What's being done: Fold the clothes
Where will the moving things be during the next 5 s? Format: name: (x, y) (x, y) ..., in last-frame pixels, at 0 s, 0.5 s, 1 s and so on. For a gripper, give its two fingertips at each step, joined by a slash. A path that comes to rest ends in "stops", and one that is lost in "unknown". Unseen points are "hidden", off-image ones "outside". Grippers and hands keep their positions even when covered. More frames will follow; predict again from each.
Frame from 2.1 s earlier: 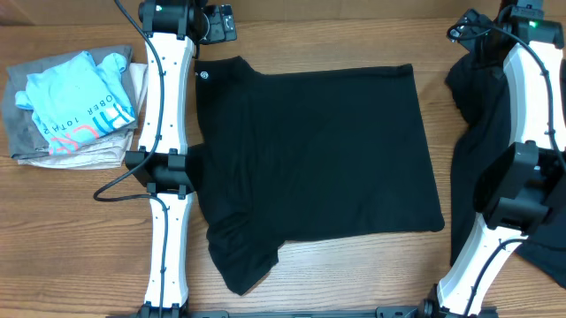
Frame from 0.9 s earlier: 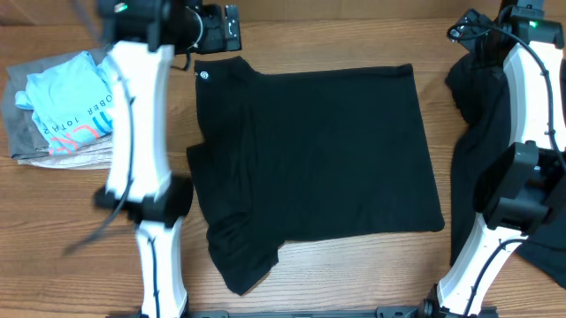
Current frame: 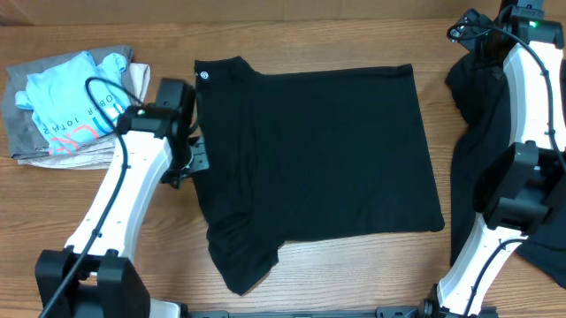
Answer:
black T-shirt with small white logo: (309, 159) (309, 159) (308, 159) (307, 159) (305, 159) (303, 159) (302, 159) (302, 159) (302, 159) (302, 159) (284, 156)
robot's left gripper: (176, 174)/(195, 169) (181, 180)/(203, 171) (192, 170)/(201, 166) (185, 158)/(186, 158) (172, 141)/(173, 140) (155, 135)/(162, 133) (151, 135)/(162, 131) (216, 192)/(216, 192) (215, 217)/(216, 216) (206, 214)/(209, 214) (179, 188)/(183, 186)

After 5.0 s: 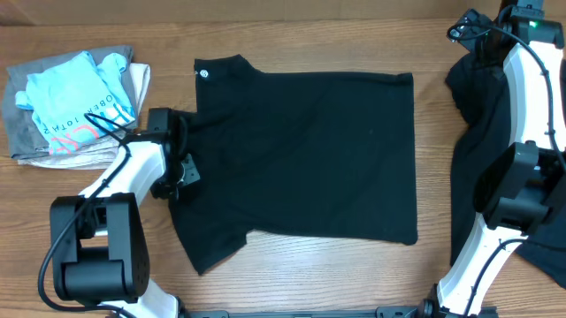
robot's left gripper: (179, 188)/(183, 186) (179, 173)/(189, 170) (214, 217)/(230, 216) (207, 261)/(226, 261) (196, 276)/(227, 272) (188, 274)/(214, 267) (183, 266)/(205, 254) (185, 252)/(187, 251) (167, 234)/(177, 231) (170, 234)/(191, 226) (189, 221)/(205, 214)

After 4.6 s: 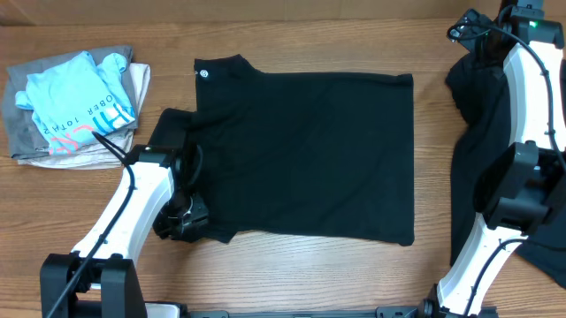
black T-shirt with small white logo: (285, 154) (285, 154) (285, 154) (285, 154) (285, 154) (287, 149) (290, 141) stops
robot's left gripper: (176, 234)/(195, 226) (187, 208)/(204, 201) (191, 161)/(194, 160) (201, 147)/(201, 147) (207, 141)/(207, 141) (211, 122)/(211, 122) (211, 117)/(211, 117) (181, 82)/(185, 81) (188, 143)/(191, 142) (197, 184)/(202, 183) (172, 191)/(182, 186)
robot's right gripper: (457, 36)/(491, 61) (457, 36)/(491, 61) (444, 53)/(476, 79) (423, 118)/(461, 142) (371, 162)/(411, 176) (368, 165)/(406, 176) (373, 147)/(411, 158) (391, 128)/(433, 143) (433, 176)/(433, 176) (419, 223)/(431, 234) (411, 219)/(426, 233)

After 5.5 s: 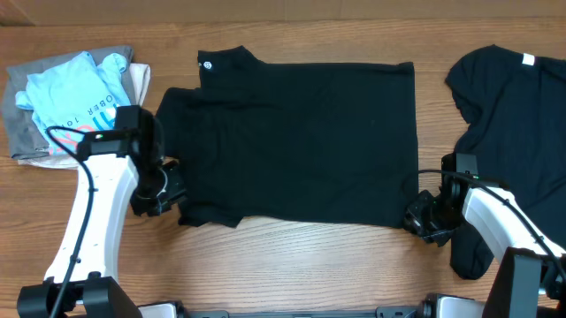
robot's left gripper: (172, 206)/(183, 200) (172, 223)/(190, 215) (180, 228)/(195, 224) (174, 222)/(187, 215) (172, 223)/(188, 216) (172, 220)/(188, 213) (175, 225)/(193, 217) (183, 222)/(183, 222) (179, 211)/(179, 211) (170, 209)/(170, 209) (167, 202)/(167, 202)
robot's right gripper: (406, 225)/(416, 234) (409, 224)/(413, 228) (409, 224)/(413, 228) (409, 224)/(413, 228) (409, 223)/(414, 228) (409, 223)/(413, 227) (409, 223)/(414, 227) (412, 229)/(412, 229) (422, 225)/(422, 225) (431, 217)/(431, 217) (437, 206)/(437, 206)

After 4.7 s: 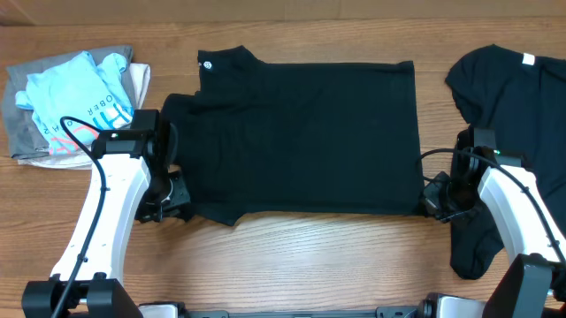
black T-shirt with small white logo: (292, 138) (294, 132) (294, 131) (294, 126) (294, 121) stops
robot's left gripper: (169, 214)/(169, 214) (167, 194)/(167, 194) (171, 191)/(172, 191) (181, 165)/(181, 165) (193, 122)/(193, 122) (192, 118)/(193, 118) (182, 117)/(182, 117) (184, 119)/(184, 119) (178, 108)/(193, 107) (210, 158)/(211, 158) (208, 161)/(208, 161)
robot's right gripper: (433, 216)/(433, 216) (441, 196)/(441, 196) (442, 193)/(442, 194) (439, 166)/(439, 166) (435, 144)/(435, 144) (427, 132)/(427, 132) (422, 133)/(422, 133) (418, 130)/(419, 131) (397, 116)/(423, 132) (409, 151)/(409, 151) (407, 165)/(407, 166)

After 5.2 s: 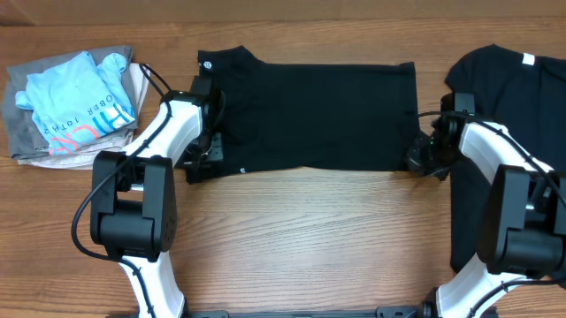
robot's left gripper: (198, 164)/(198, 164) (190, 170)/(190, 170) (199, 145)/(200, 145) (224, 154)/(224, 154) (233, 150)/(234, 150) (236, 134)/(236, 134) (238, 117)/(238, 117) (200, 119)/(211, 117) (166, 152)/(188, 143) (170, 172)/(191, 163) (179, 169)/(183, 167)
robot's right gripper: (411, 170)/(411, 171) (436, 194)/(436, 194) (422, 164)/(422, 164) (408, 155)/(408, 155) (408, 155)/(408, 155) (407, 153)/(408, 154) (405, 153)/(407, 154) (406, 149)/(424, 158) (407, 153)/(430, 163) (408, 165)/(426, 173) (415, 173)/(416, 174)

